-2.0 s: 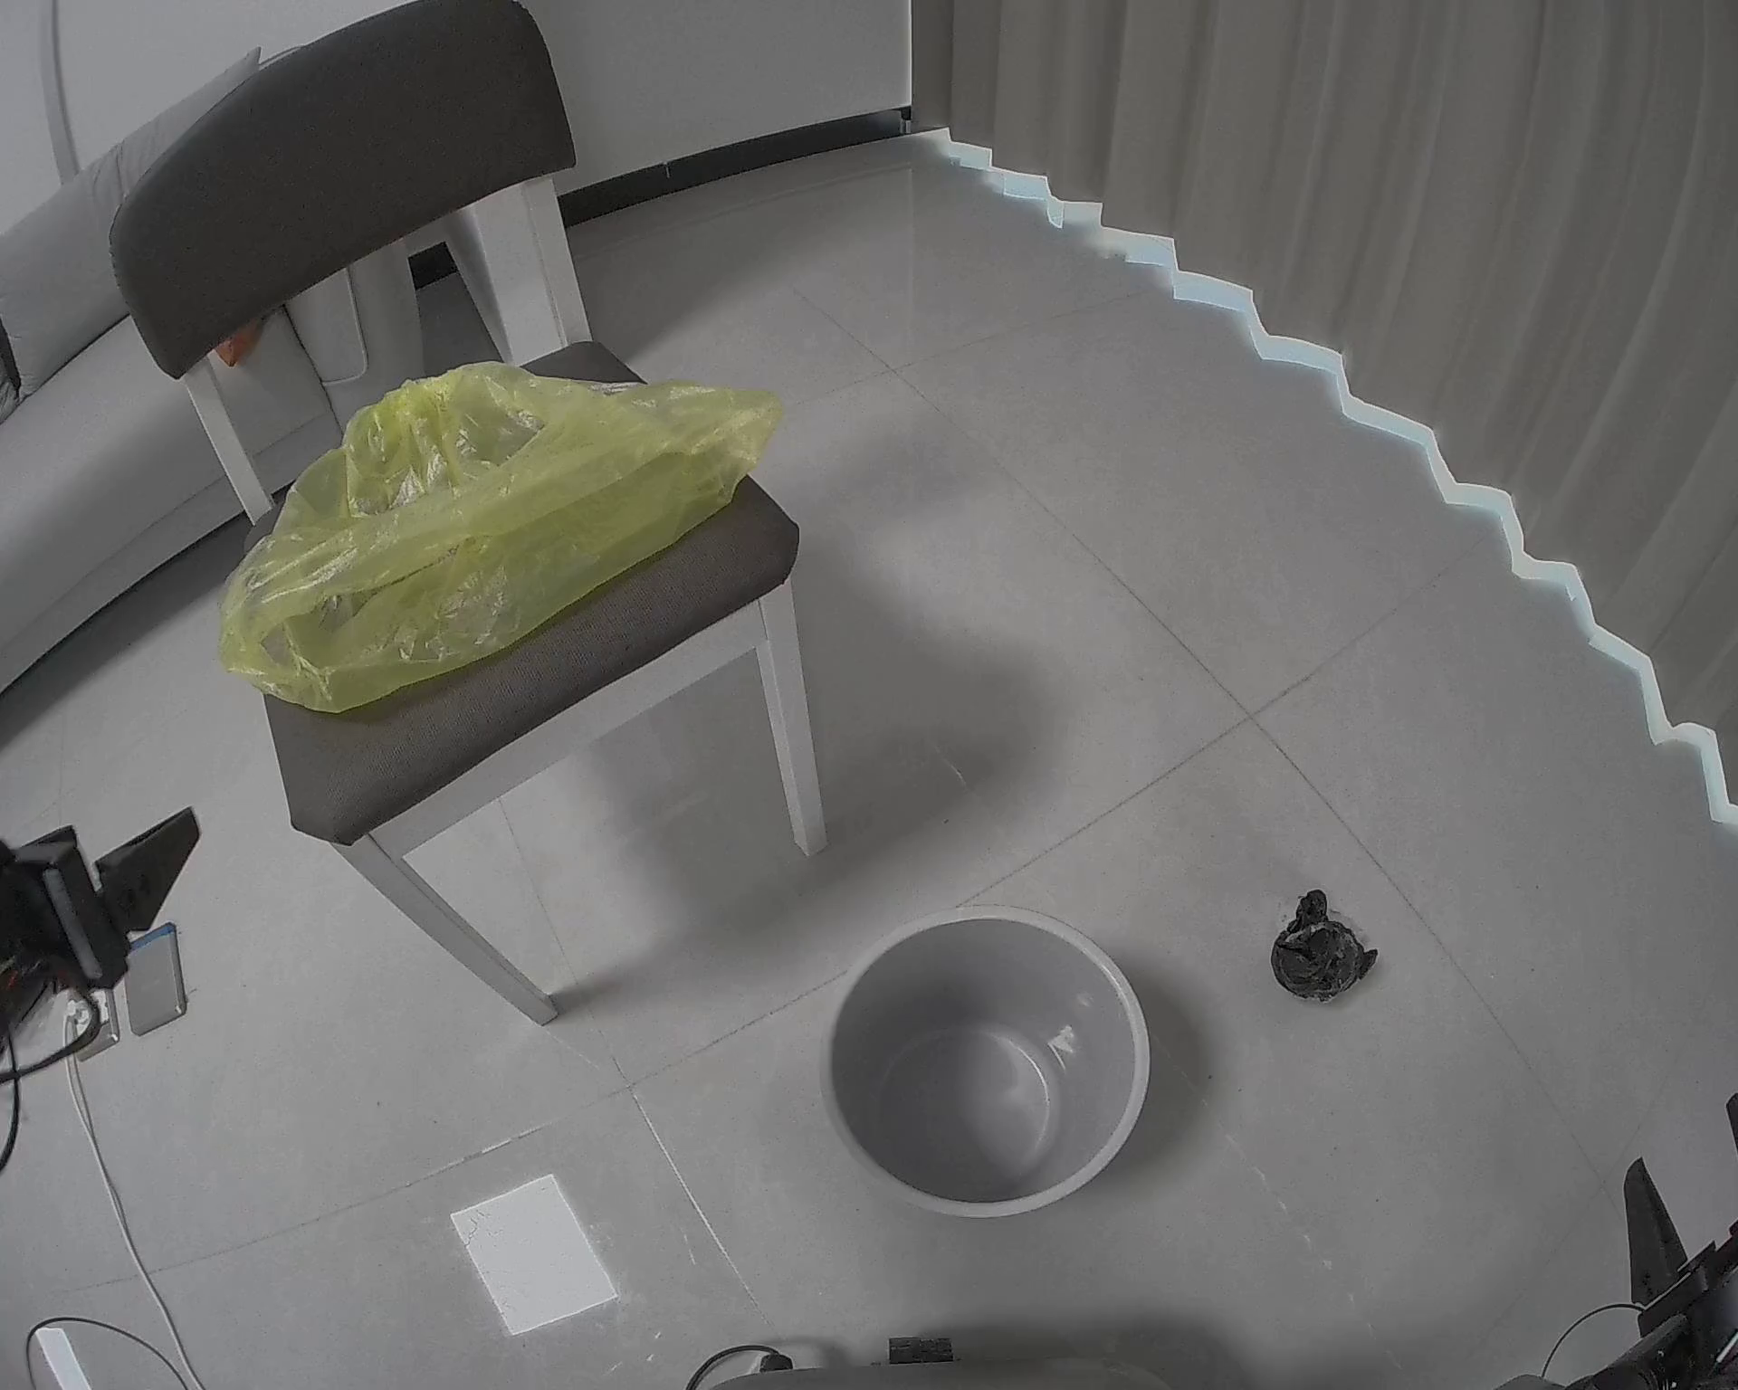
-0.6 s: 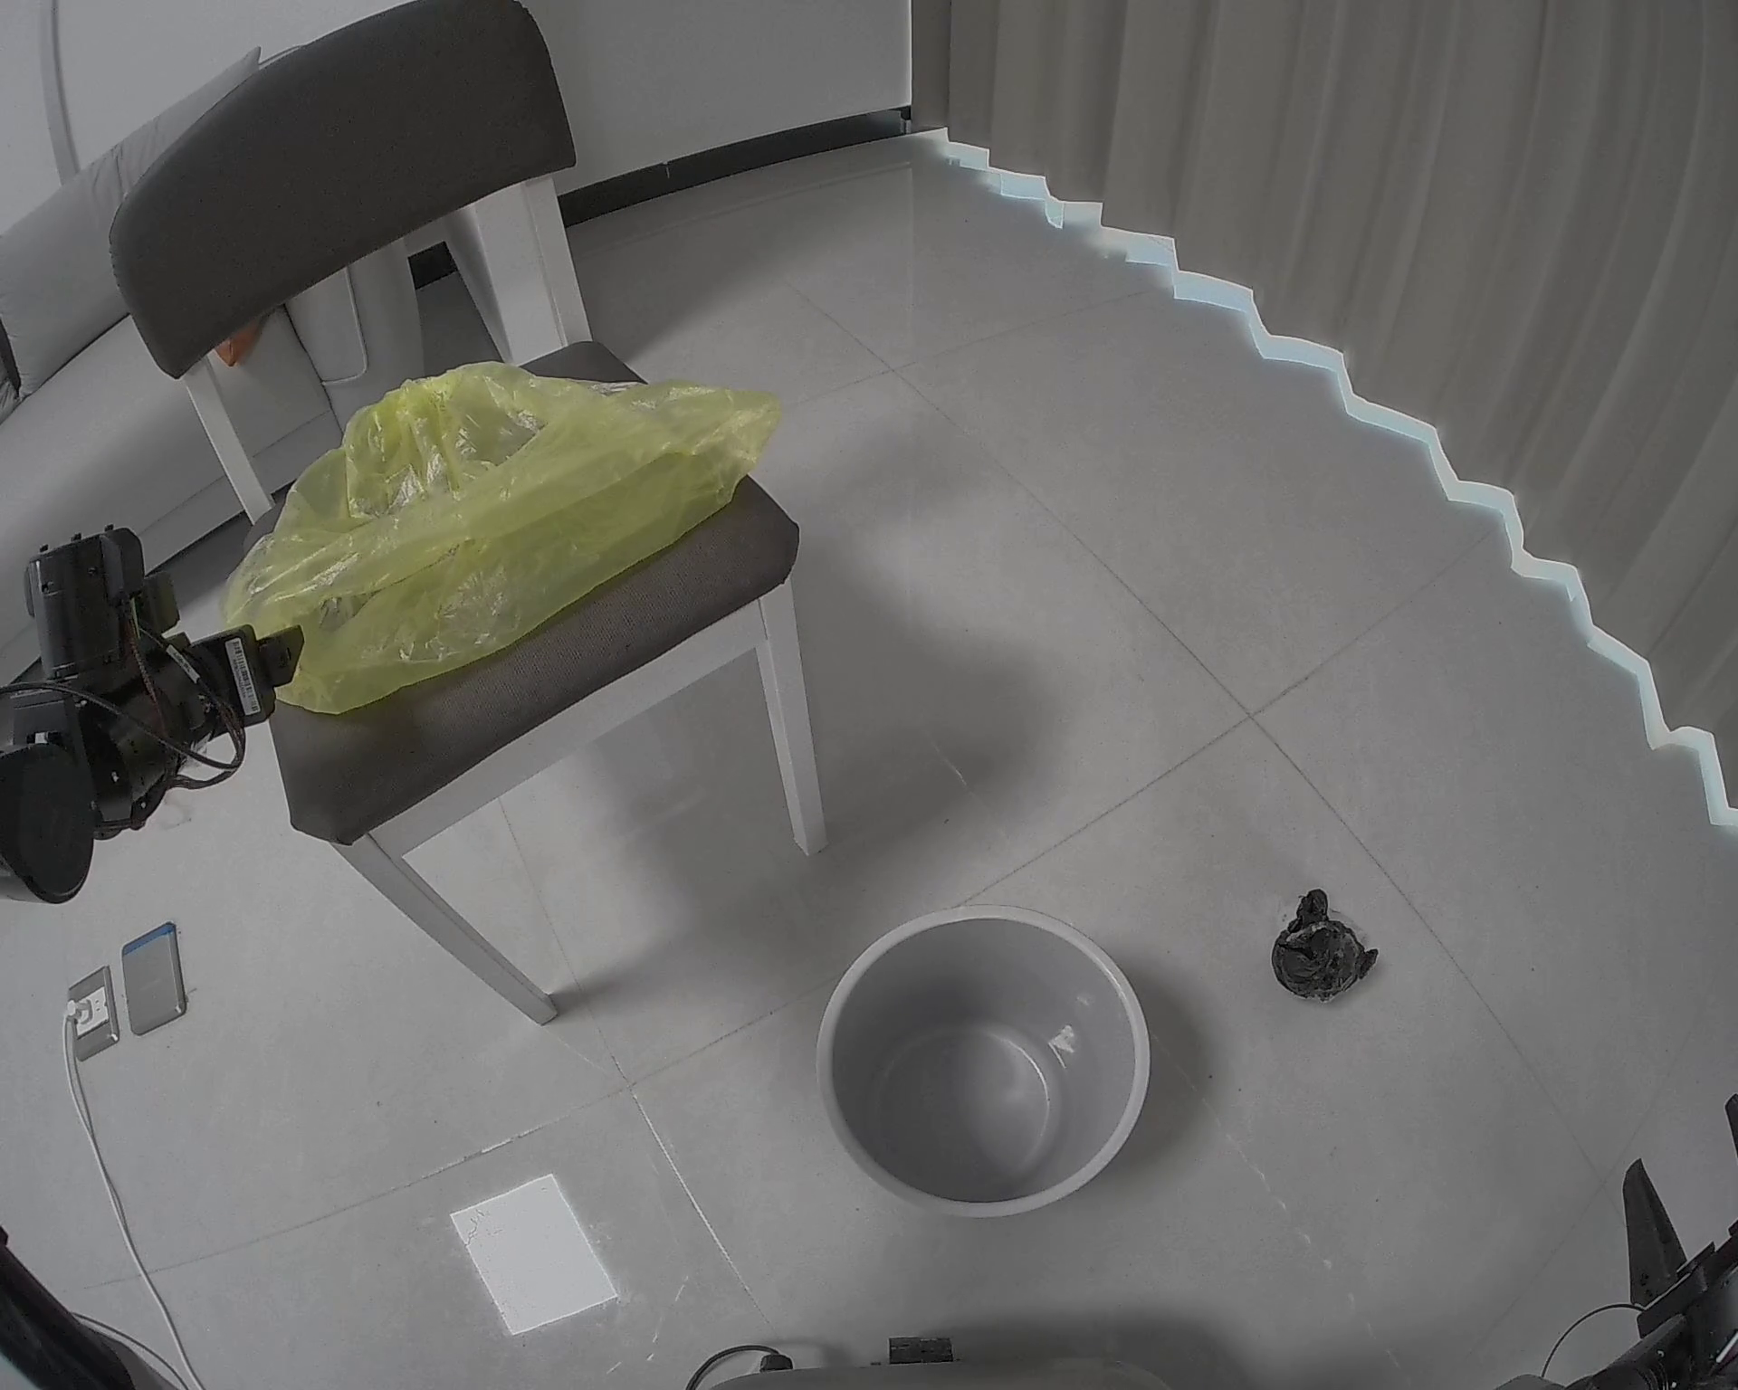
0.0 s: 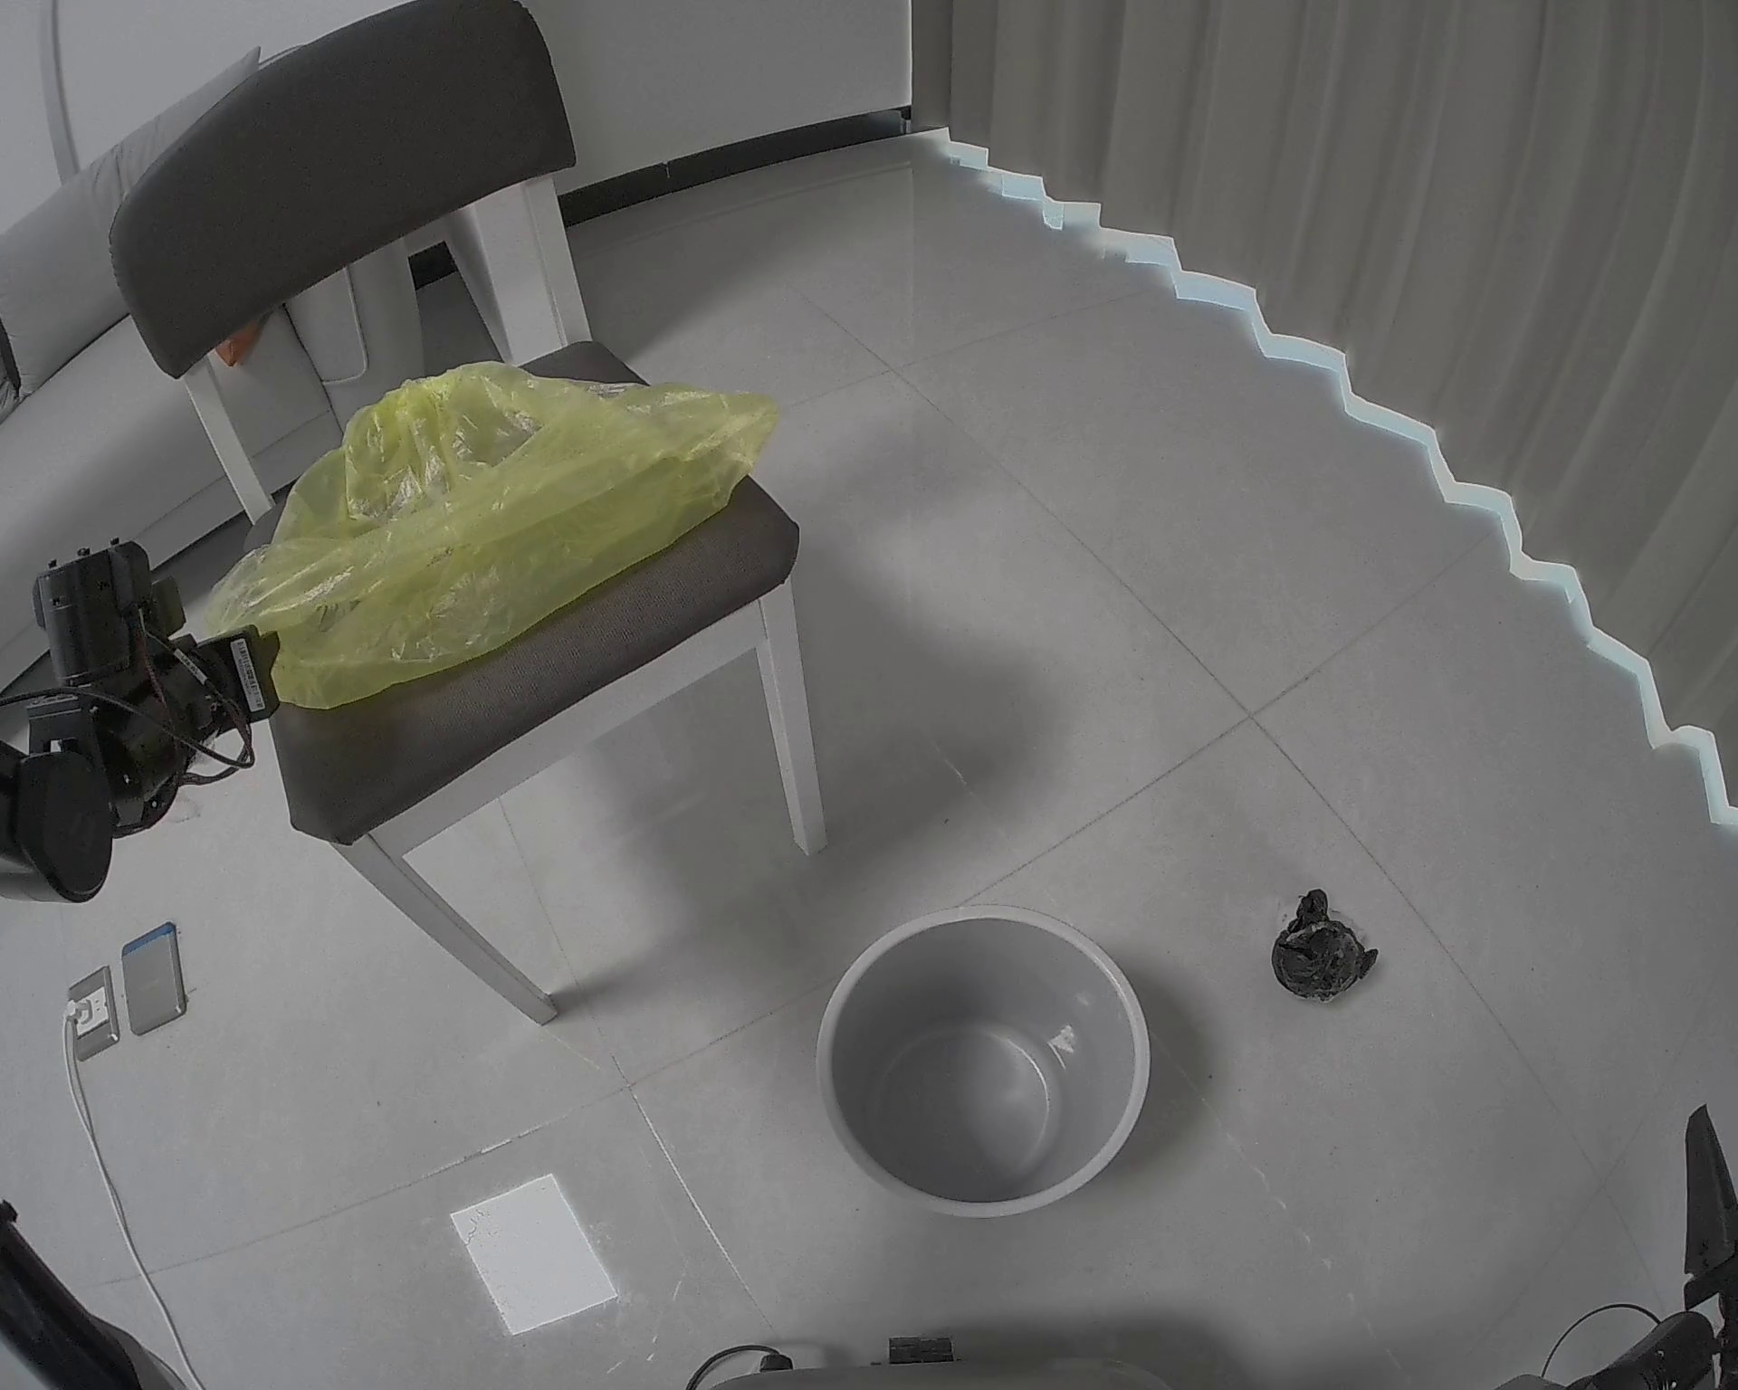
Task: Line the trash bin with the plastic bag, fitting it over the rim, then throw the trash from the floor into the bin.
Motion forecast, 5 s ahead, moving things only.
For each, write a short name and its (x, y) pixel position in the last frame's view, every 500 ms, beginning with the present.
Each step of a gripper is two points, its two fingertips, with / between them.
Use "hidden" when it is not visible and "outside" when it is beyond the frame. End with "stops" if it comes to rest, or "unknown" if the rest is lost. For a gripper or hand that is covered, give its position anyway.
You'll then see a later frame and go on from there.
yellow plastic bag: (478, 527) (490, 531) (519, 540) (546, 475) (755, 611) (821, 662) (869, 684) (879, 691) (860, 673) (841, 655) (824, 636)
robot's left gripper: (217, 666)/(272, 649) (239, 628)/(245, 626) (302, 543)/(308, 543) (348, 264)/(352, 268) (434, 400)/(435, 411) (517, 442)/(516, 458) (545, 377)/(546, 390) (548, 370)/(549, 383) (545, 351)/(545, 363) (533, 342)/(534, 355) (561, 306)/(563, 318)
robot's right gripper: (1705, 1106)/outside outside (1711, 790)/outside (1567, 676)/(1639, 632) (1472, 617)/(1548, 592) (1364, 549)/(1447, 548) (1386, 705)/(1460, 670) (1527, 737)/(1569, 685) (1468, 817)/(1522, 753) (1365, 734)/(1441, 707) (1300, 801)/(1373, 761)

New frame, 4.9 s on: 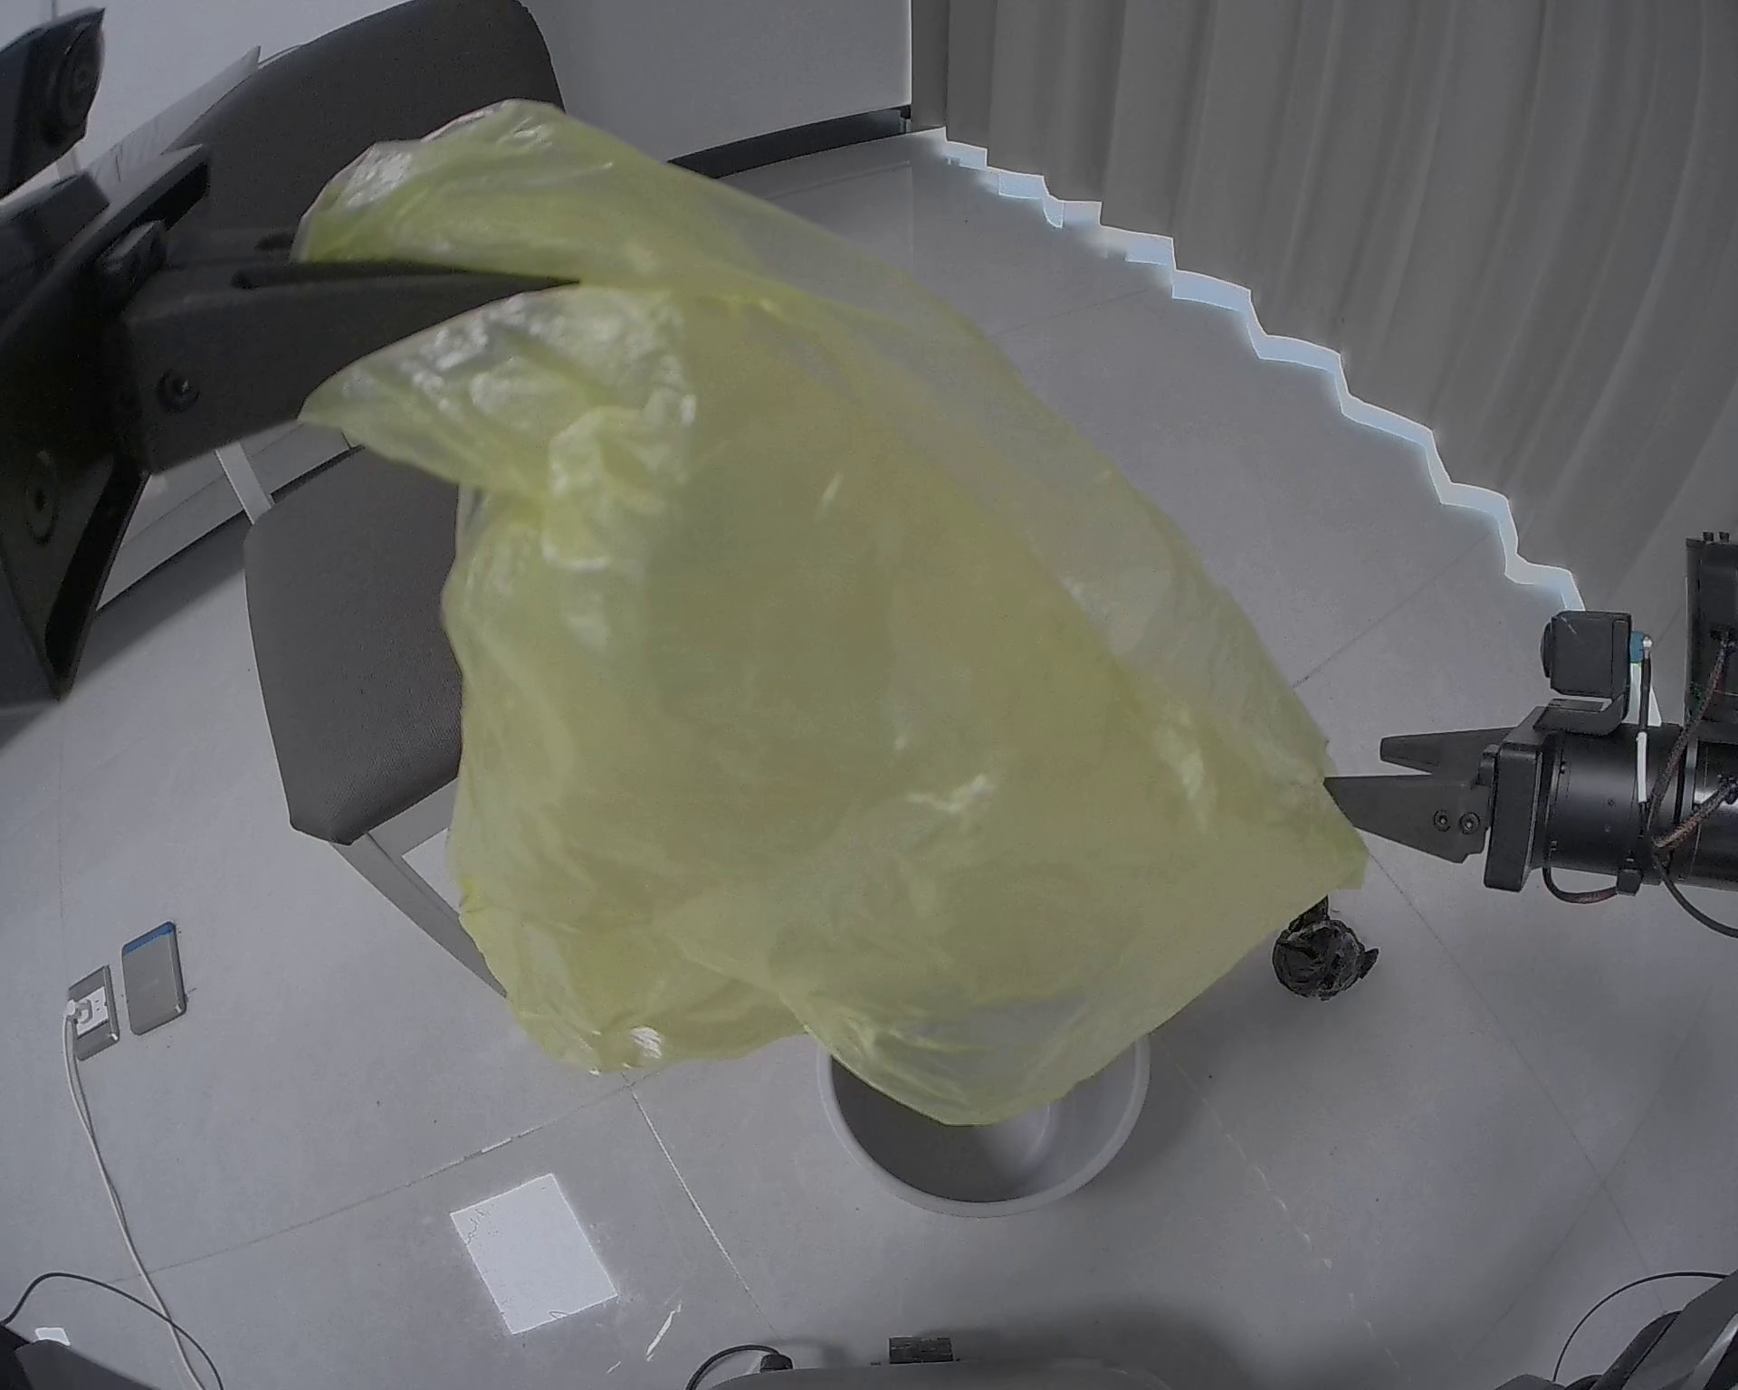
yellow plastic bag: (826, 641) (816, 620) (811, 609) (823, 633) (838, 632) (861, 670) (899, 715) (967, 806) (1002, 929) (1021, 977) (1010, 1016)
robot's left gripper: (555, 301)/(556, 312) (560, 294)/(561, 305) (550, 223)/(552, 233) (544, 217)/(545, 226) (525, 208)/(526, 217) (524, 272)/(525, 283) (533, 315)/(541, 317) (658, 649)/(667, 651) (798, 822)/(807, 823) (861, 914)/(868, 915) (868, 985)/(874, 986)
robot's right gripper: (1311, 785)/(1385, 749) (1275, 845)/(1347, 794) (1259, 875)/(1328, 820) (1238, 931)/(1309, 868) (1246, 934)/(1320, 876) (1308, 906)/(1312, 903) (1314, 902)/(1318, 898) (1291, 916)/(1295, 914) (1230, 958)/(1235, 956) (1205, 972)/(1210, 970) (1173, 981)/(1177, 979)

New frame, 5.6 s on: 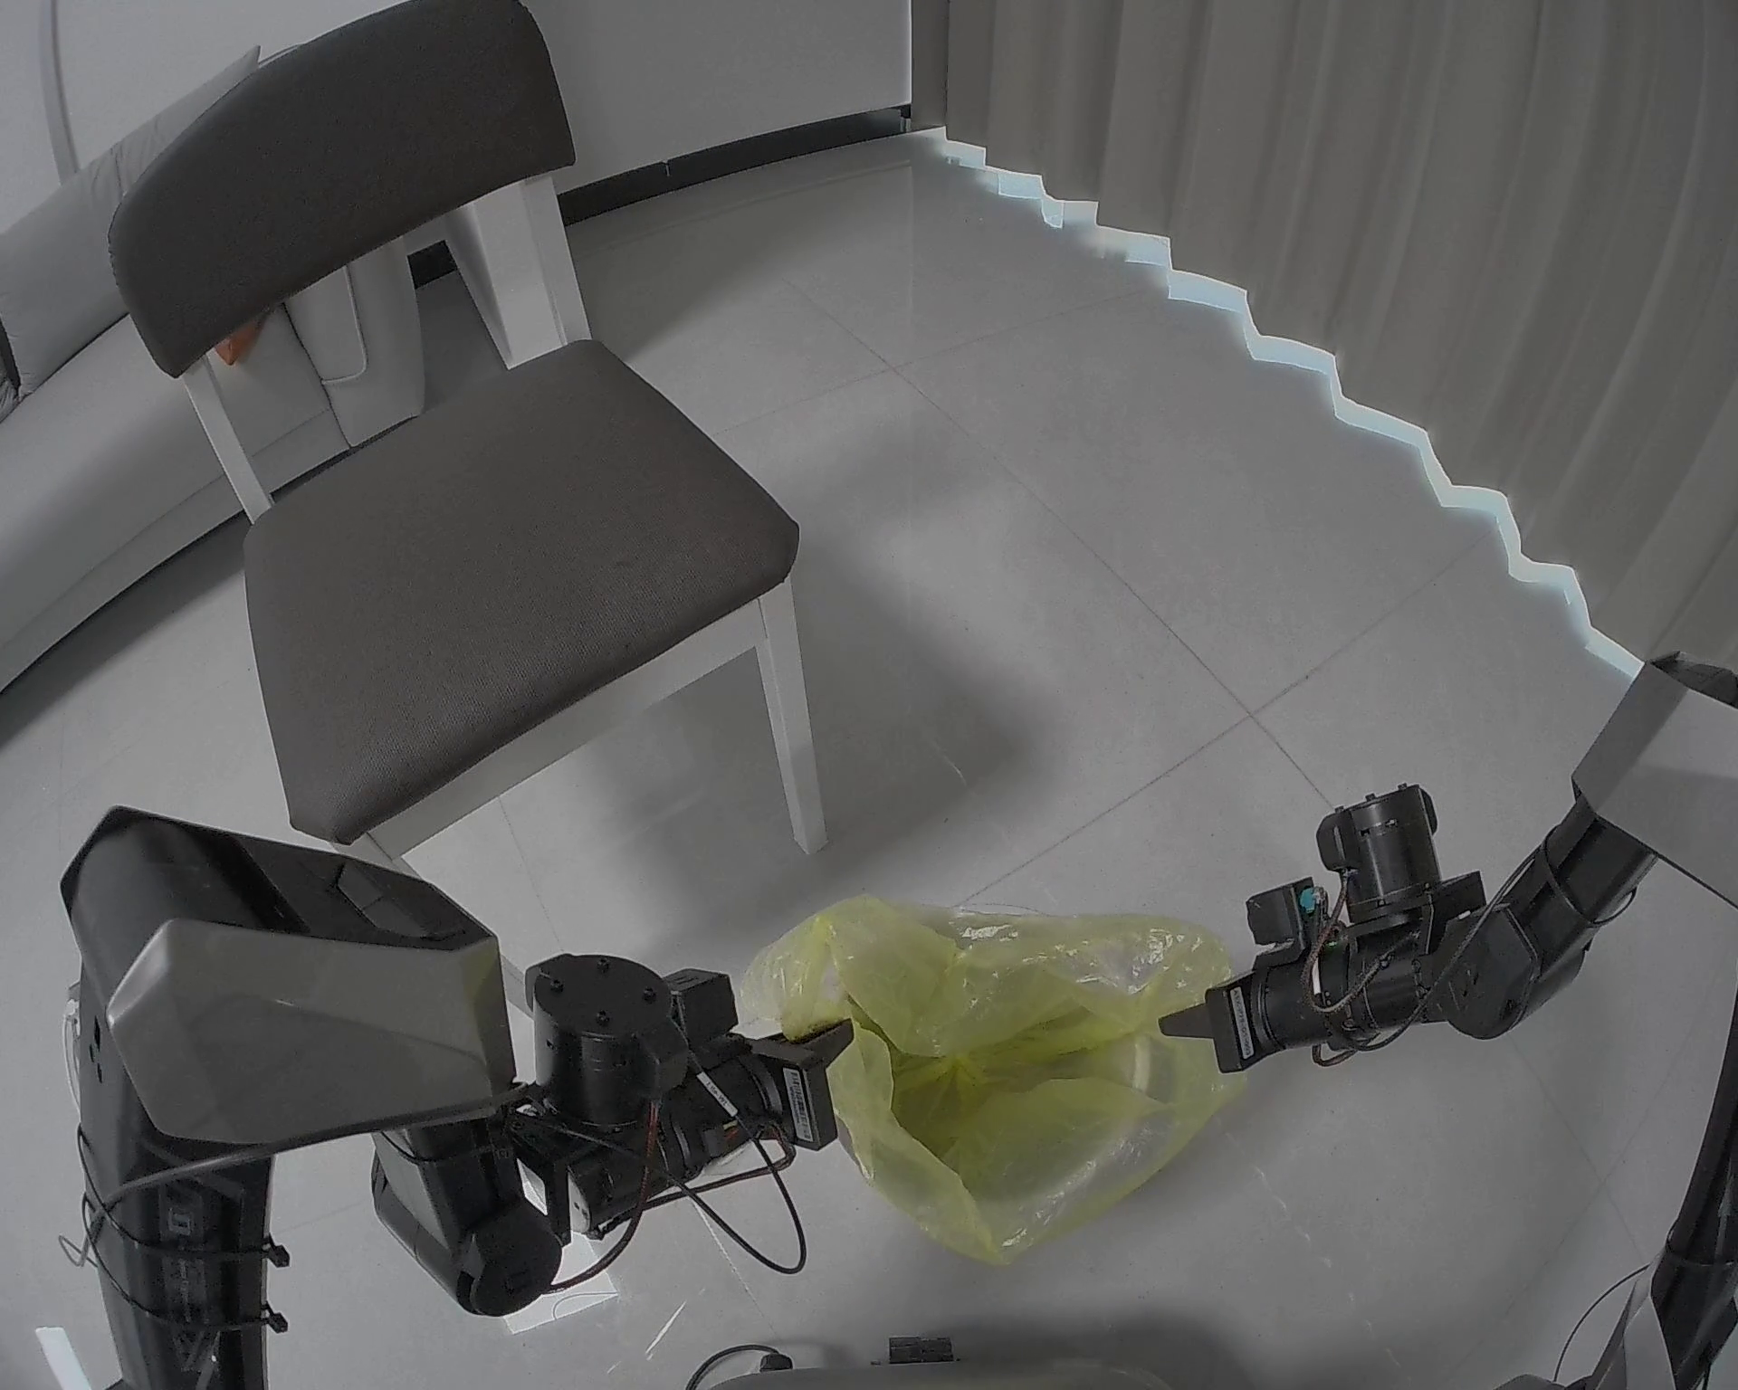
yellow plastic bag: (997, 1062) (999, 1064) (975, 1055) (965, 1062) (970, 1062) (975, 1062) (978, 1062) (979, 1064) (980, 1062) (978, 1050) (967, 1033)
robot's left gripper: (844, 1032)/(851, 1033) (841, 1053)/(847, 1054) (784, 1047)/(891, 1070) (697, 1025)/(824, 1061) (764, 904)/(897, 961) (947, 900)/(1066, 989) (988, 956)/(1096, 1043) (1020, 996)/(1107, 1068) (1040, 1003)/(1045, 1007) (1031, 901)/(1037, 905) (1007, 822)/(1013, 826)
robot's right gripper: (1165, 1024)/(1169, 1022) (1160, 1016)/(1244, 968) (1040, 1010)/(1117, 924) (1100, 1048)/(1172, 960) (1177, 1040)/(1248, 952) (1293, 1014)/(1368, 942) (1320, 1004)/(1388, 934) (1333, 997)/(1397, 929) stops

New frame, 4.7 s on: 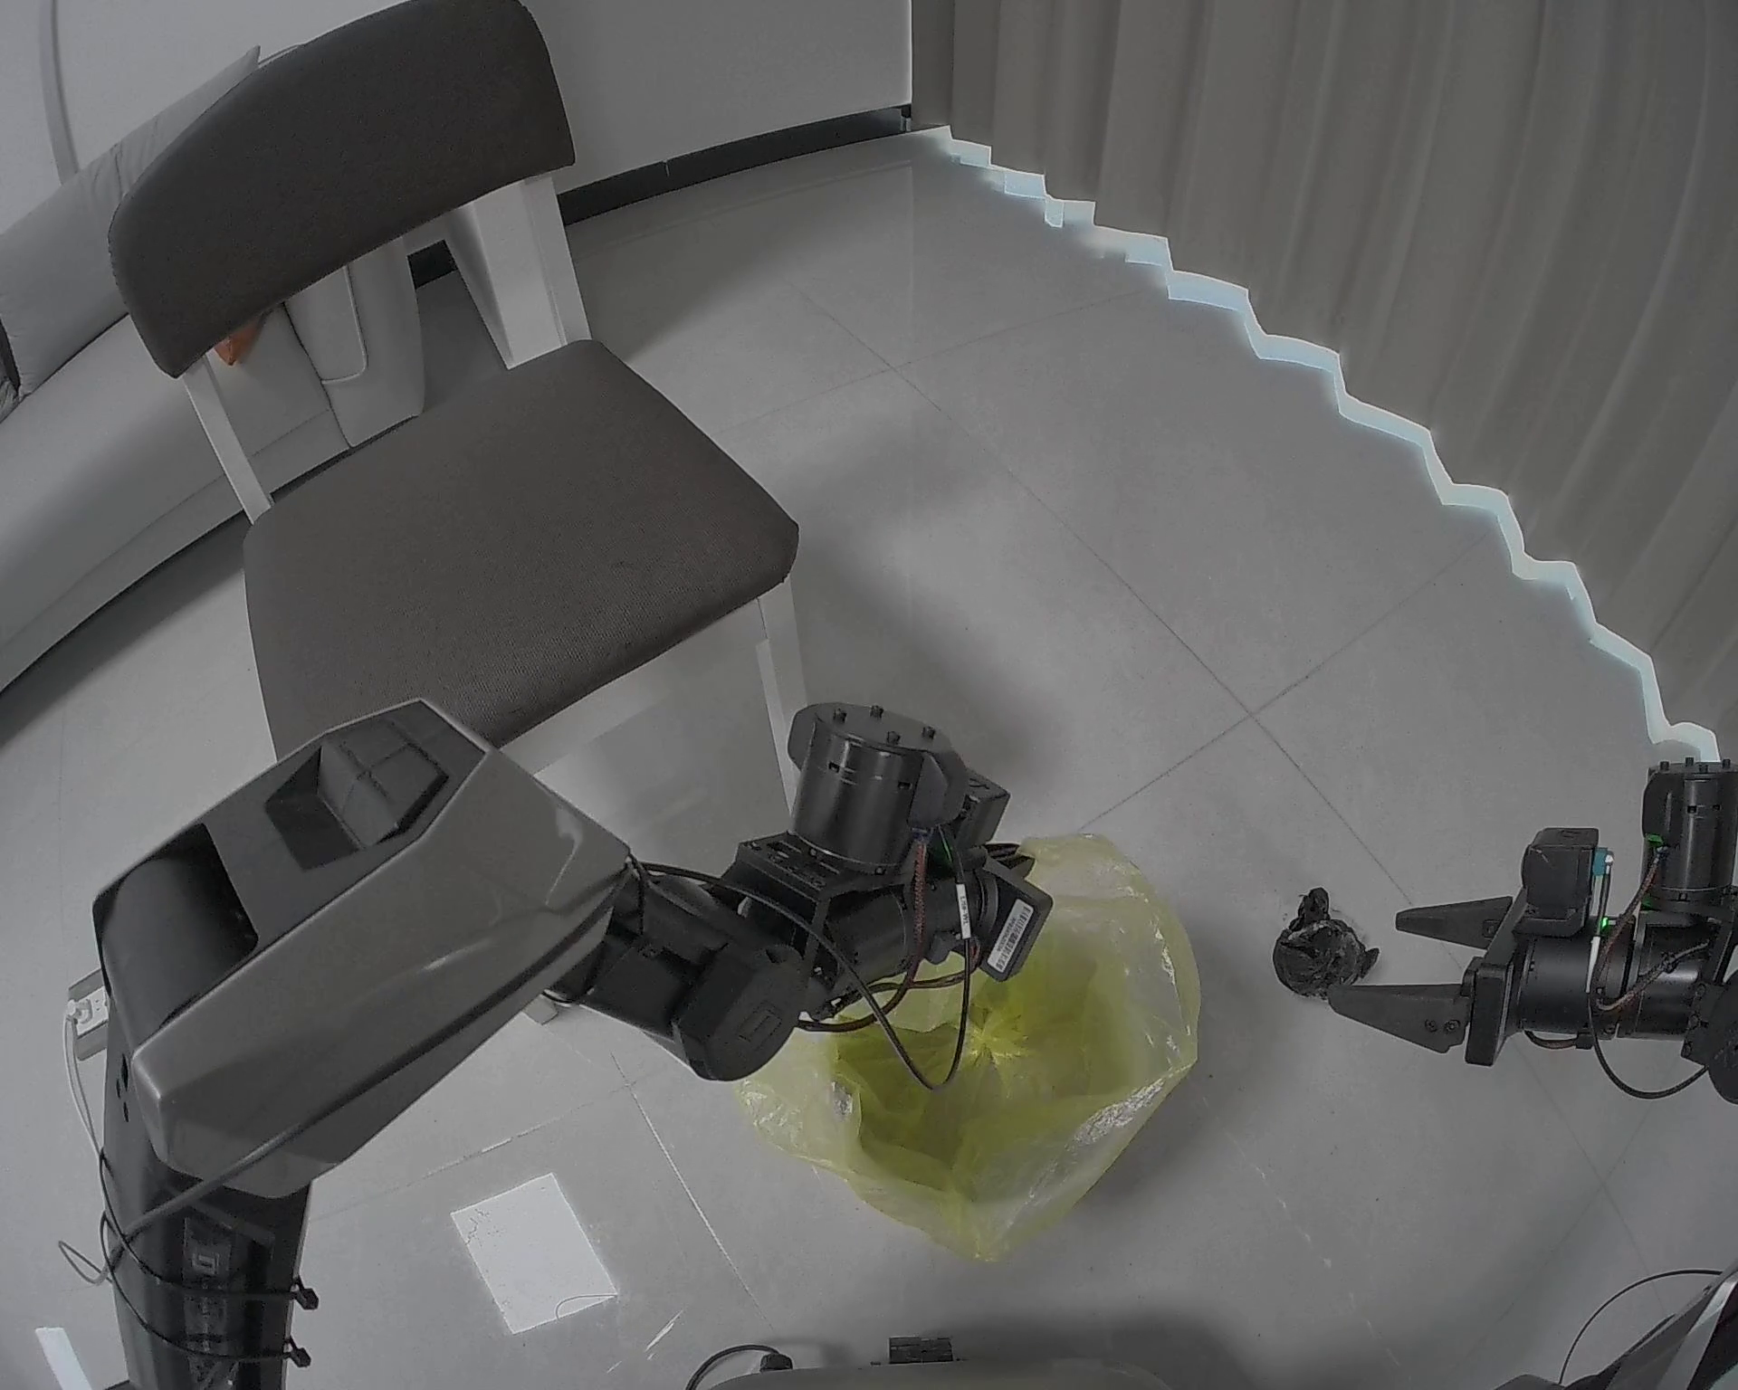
robot's left gripper: (1020, 862)/(1026, 866) (1008, 819)/(1014, 823) (1068, 874)/(1073, 877) (1070, 886)/(1098, 904) (1017, 845)/(1138, 908) (760, 901)/(890, 959) (637, 902)/(764, 946) (653, 934)/(777, 980) (685, 959)/(801, 1006) stops
robot's right gripper: (1336, 991)/(1400, 923) (1332, 997)/(1396, 930) (1330, 1003)/(1395, 937) (1331, 1002)/(1396, 942) (1317, 1009)/(1382, 952) (1214, 940)/(1290, 889) (1157, 950)/(1237, 907) (1167, 975)/(1244, 935) (1162, 989)/(1240, 950) (1162, 1001)/(1237, 963) (1204, 1003)/(1279, 965)

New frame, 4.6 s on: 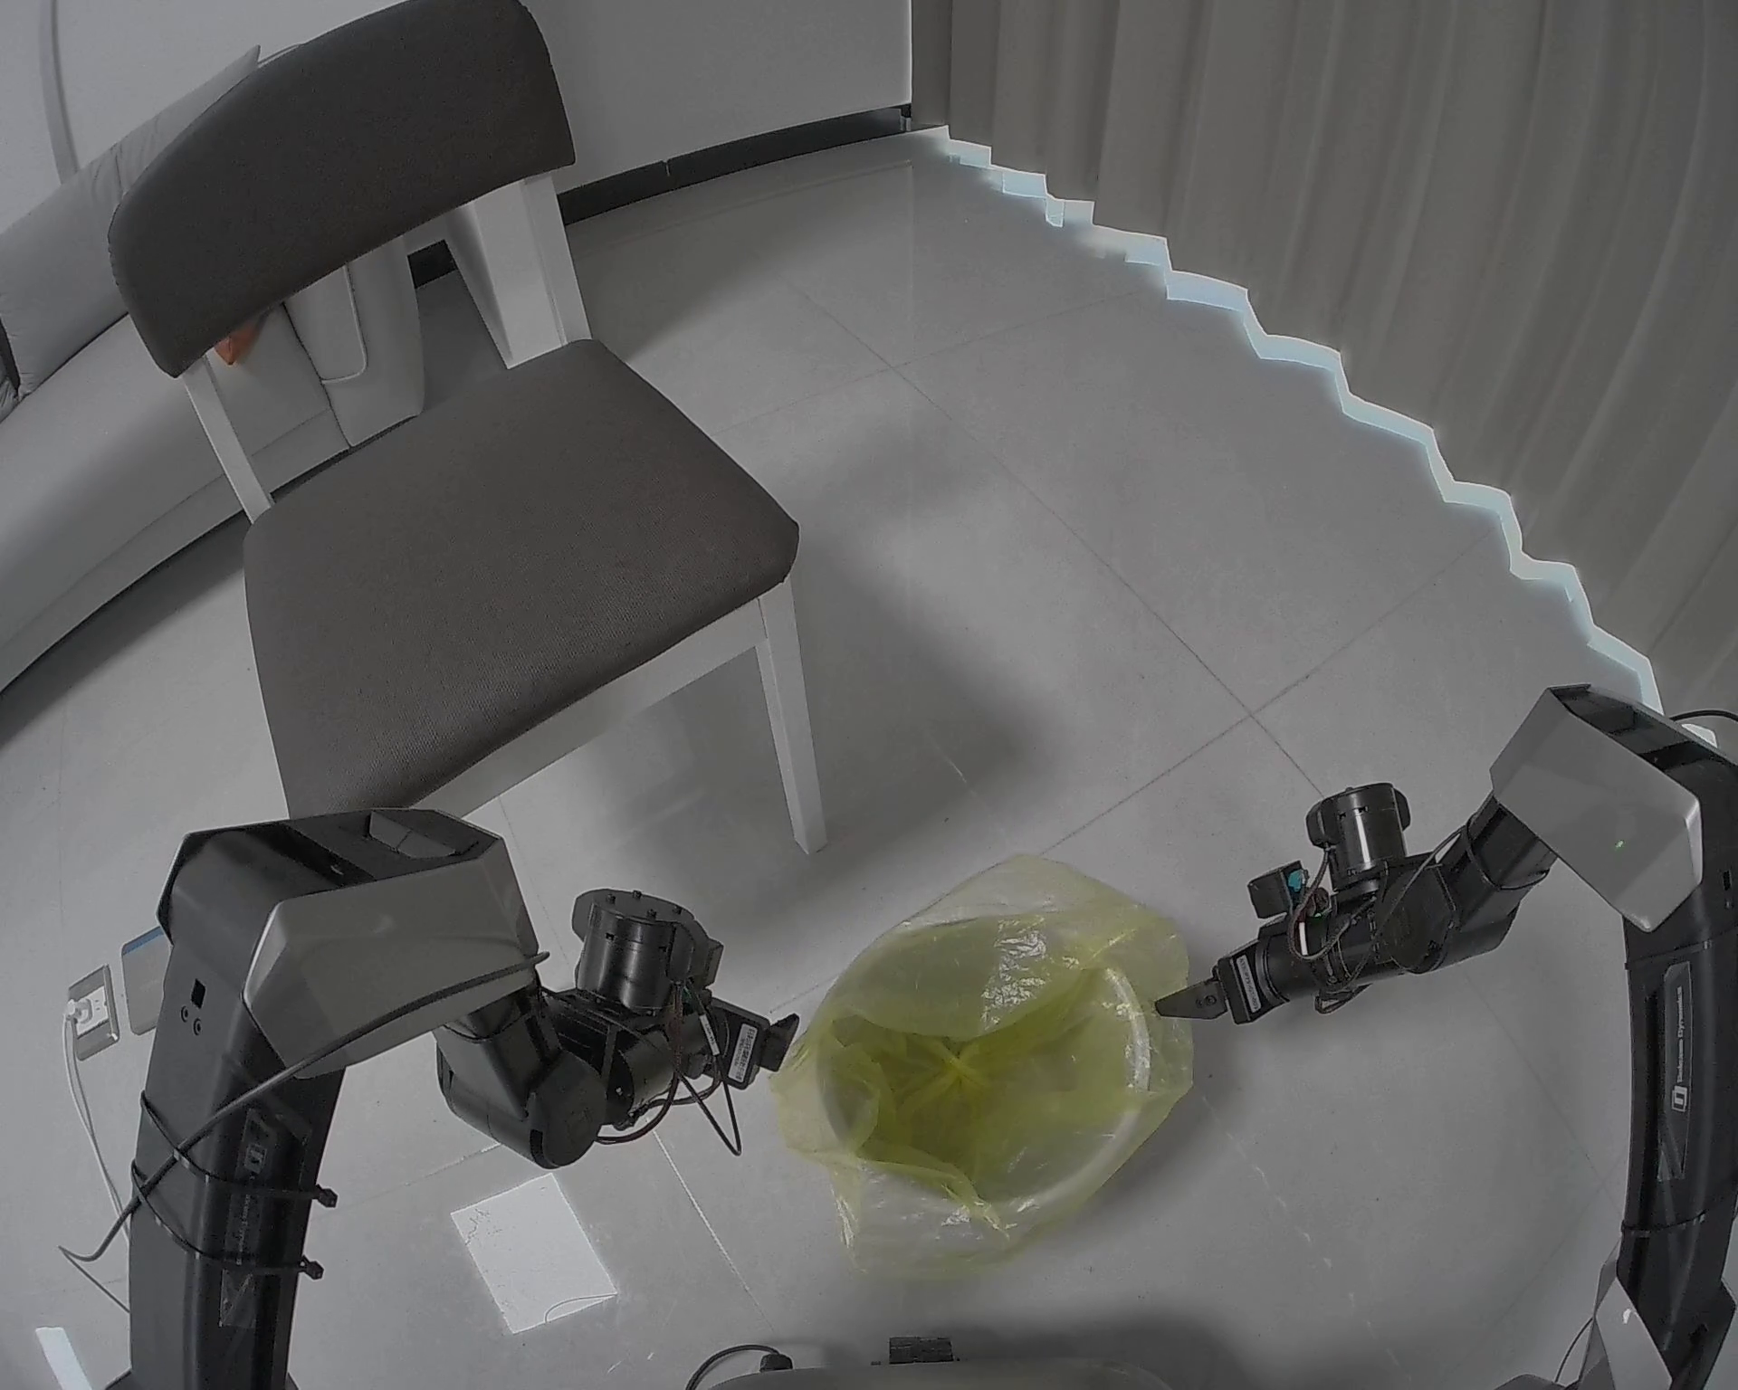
crumpled black trash: hidden (1320, 950) (1320, 950) (1320, 950) (1320, 950) (1322, 950) (1325, 953) (1332, 888) (1255, 890) (1133, 1039) (1063, 1090)
robot's left gripper: (681, 978)/(792, 1026) (684, 970)/(799, 1012) (689, 964)/(806, 1007) (695, 965)/(812, 1010) (698, 968)/(815, 1012) (699, 972)/(815, 1016) (697, 968)/(812, 1011) (692, 954)/(809, 997) (688, 940)/(808, 982) (692, 923)/(815, 966) (689, 922)/(812, 965)
robot's right gripper: (1161, 1003)/(1236, 964) (1229, 995)/(1303, 957) (1294, 942)/(1366, 904) (1290, 951)/(1360, 905) (1274, 938)/(1343, 894) (1278, 945)/(1335, 907) (1331, 921)/(1334, 918) (1392, 819)/(1396, 816) (1299, 813)/(1303, 807) (1162, 984)/(1167, 977) (1075, 1049)/(1079, 1043)

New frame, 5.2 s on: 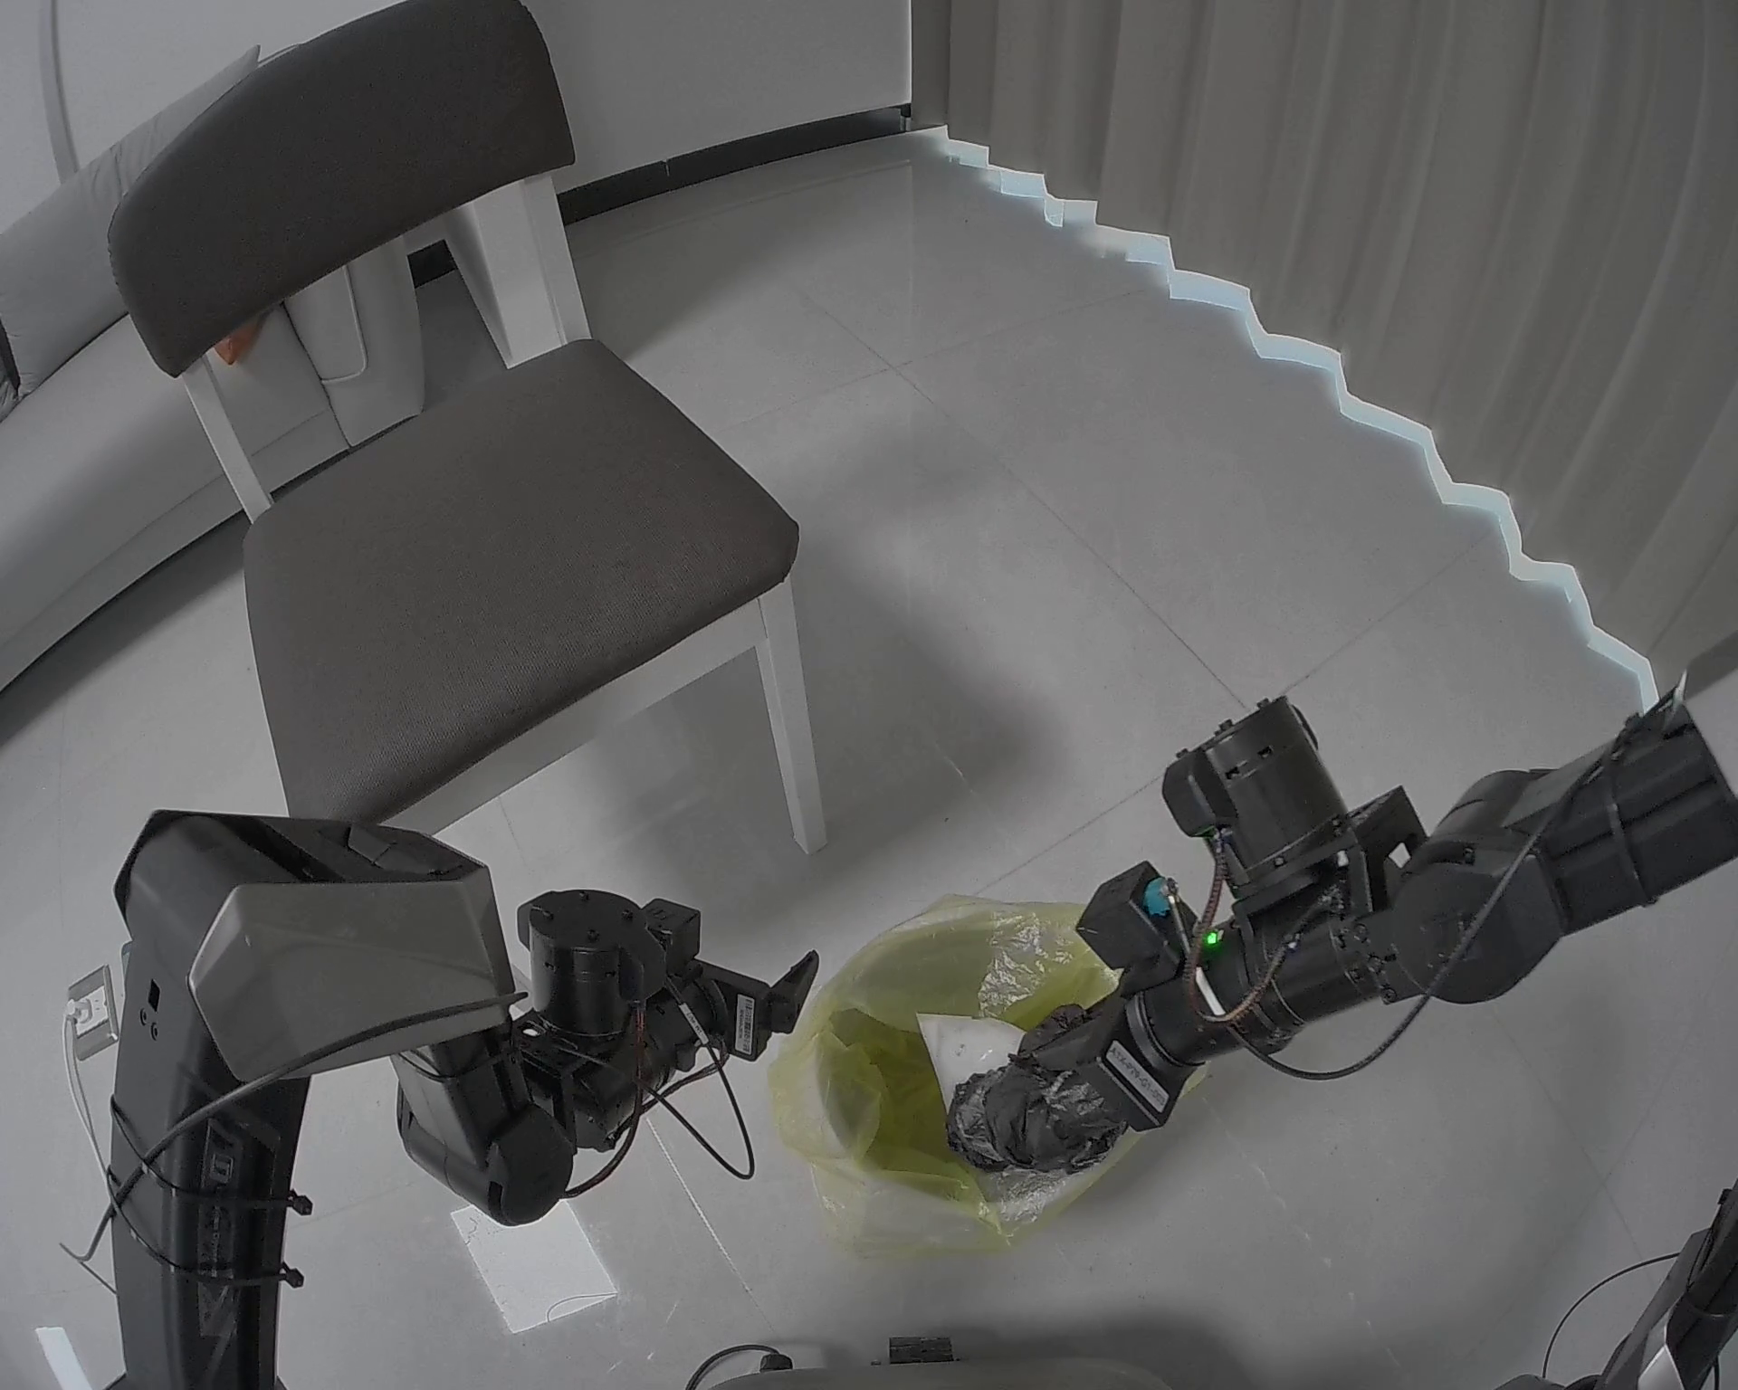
crumpled black trash: (1037, 1102) (1024, 1002) (1054, 1121) (1028, 1104) (1019, 1115) (1002, 1082) (1016, 1047) (1004, 1049) (988, 1083) (978, 1121) (980, 1130)
robot's right gripper: (1045, 1053)/(1049, 1047) (1025, 955)/(1029, 950) (1057, 1086)/(1061, 1081) (1016, 1041)/(1020, 1036) (1017, 1087)/(1021, 1082) (989, 1056)/(994, 1050) (962, 1066)/(1034, 972) (947, 1086)/(1020, 978) (929, 1108)/(988, 985) (884, 1142)/(985, 1065) (973, 1013)/(1068, 939)

